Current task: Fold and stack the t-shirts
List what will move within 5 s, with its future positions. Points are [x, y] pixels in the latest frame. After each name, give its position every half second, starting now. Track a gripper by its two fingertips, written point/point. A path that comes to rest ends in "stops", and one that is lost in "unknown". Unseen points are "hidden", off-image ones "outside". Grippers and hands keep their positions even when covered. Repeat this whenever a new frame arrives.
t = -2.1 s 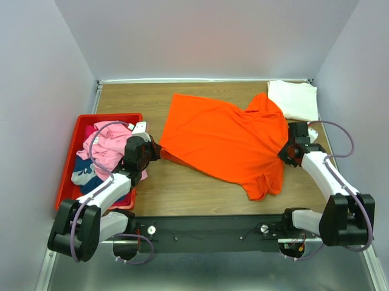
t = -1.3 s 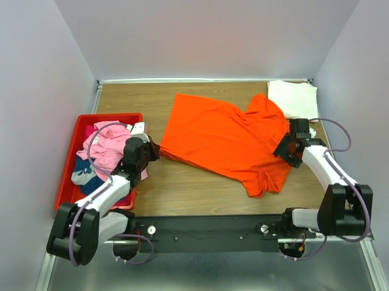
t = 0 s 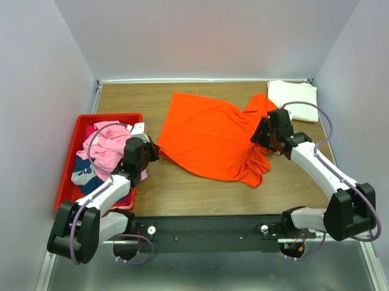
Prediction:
robot's right gripper: [252, 139]/[263, 144] [257, 163]/[269, 169] [264, 168]/[264, 168] [252, 179]/[252, 179] [246, 191]/[246, 191] [244, 172]/[244, 172] [226, 150]/[226, 150] [227, 150]/[243, 151] [259, 161]/[269, 164] [257, 162]/[263, 164] [264, 166]/[264, 166]

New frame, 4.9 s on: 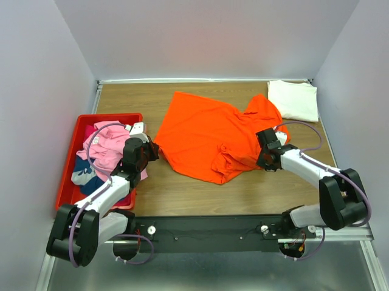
robot's left gripper: [158, 145]/[158, 145] [158, 145]/[158, 145] [158, 145]/[158, 145] [157, 145]/[157, 145] [158, 146]/[158, 146] [158, 146]/[158, 146] [158, 146]/[158, 146] [158, 146]/[158, 146] [156, 144]/[156, 144] [153, 139]/[153, 139] [149, 141]/[149, 141]
robot's right gripper: [262, 165]/[262, 165] [273, 156]/[273, 156] [286, 162]/[293, 164] [258, 149]/[268, 152] [229, 143]/[239, 143] [224, 144]/[233, 142] [225, 145]/[231, 144] [229, 145]/[229, 145] [241, 142]/[241, 142] [258, 152]/[258, 152] [266, 162]/[266, 162]

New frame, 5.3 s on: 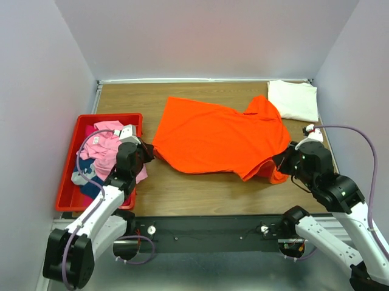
robot's left gripper: [152, 145]/[152, 145] [152, 137]/[152, 137] [156, 131]/[156, 131] [158, 126]/[158, 126] [159, 121]/[159, 121] [156, 113]/[165, 111] [169, 129]/[178, 129] [171, 136]/[180, 137] stops
robot's right gripper: [274, 156]/[274, 156] [281, 147]/[281, 147] [284, 139]/[284, 139] [286, 135]/[286, 135] [285, 133]/[285, 133] [269, 124]/[282, 128] [252, 147]/[263, 150] [251, 151]/[260, 154] [254, 146]/[258, 148] [254, 140]/[254, 140] [249, 129]/[251, 130]

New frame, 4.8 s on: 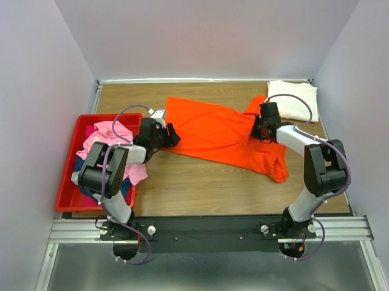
orange t-shirt: [224, 134] [224, 132] [224, 131] [224, 130] [221, 129] [219, 129] stops
robot's left gripper: [172, 138]/[180, 138] [171, 138]/[180, 138] [171, 134]/[180, 134] [173, 127]/[182, 127] [190, 137]/[198, 137] [177, 132]/[185, 132] [177, 132]/[185, 132] [177, 132]/[185, 132] [177, 132]/[185, 132] stops
robot's right gripper: [252, 135]/[252, 135] [245, 127]/[259, 131] [255, 146]/[270, 151] [257, 156]/[273, 162] [258, 158]/[274, 164] [254, 161]/[268, 165] [244, 172]/[256, 175] [249, 176]/[258, 178] [257, 175]/[257, 175] [263, 167]/[263, 167] [267, 174]/[269, 174]

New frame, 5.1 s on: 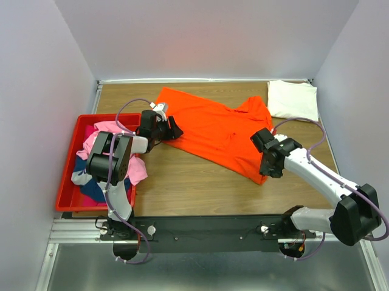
orange t-shirt: [217, 129] [217, 129] [216, 129] [217, 135] [218, 144] [218, 147] [220, 146] [223, 150] [225, 154] [227, 158] [227, 158]
robot's left gripper: [174, 132]/[182, 132] [175, 131]/[183, 132] [184, 133]/[191, 134] [187, 140]/[195, 141] [187, 160]/[195, 161] [179, 154]/[190, 155] [178, 156]/[189, 156] [181, 166]/[192, 166] [186, 182]/[195, 183] [188, 169]/[199, 170] [187, 173]/[199, 174]
robot's right gripper: [265, 174]/[273, 176] [241, 150]/[255, 153] [228, 152]/[241, 154] [236, 159]/[250, 164] [250, 166]/[267, 175] [243, 156]/[261, 163] [248, 163]/[265, 171] [259, 159]/[274, 170] [274, 160]/[287, 175] [272, 143]/[286, 155] [259, 152]/[274, 162]

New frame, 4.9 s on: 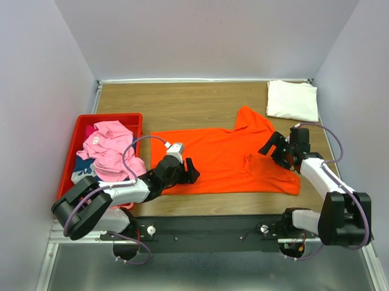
orange t-shirt: [227, 158] [228, 161] stops
robot's left gripper: [188, 172]/[199, 174] [187, 176]/[198, 177] [188, 183]/[199, 184] [173, 143]/[186, 141] [158, 125]/[169, 123] [158, 124]/[169, 123] [154, 127]/[166, 126] [151, 125]/[162, 123] [151, 124]/[162, 123] [151, 127]/[162, 125] [151, 132]/[161, 131]
robot's right gripper: [260, 151]/[275, 161] [262, 158]/[275, 170] [265, 161]/[278, 175] [269, 119]/[285, 128] [245, 101]/[260, 106] [241, 105]/[250, 107] [239, 110]/[247, 111] [241, 111]/[250, 112] [243, 110]/[248, 110] [253, 112]/[253, 112] [264, 114]/[264, 114]

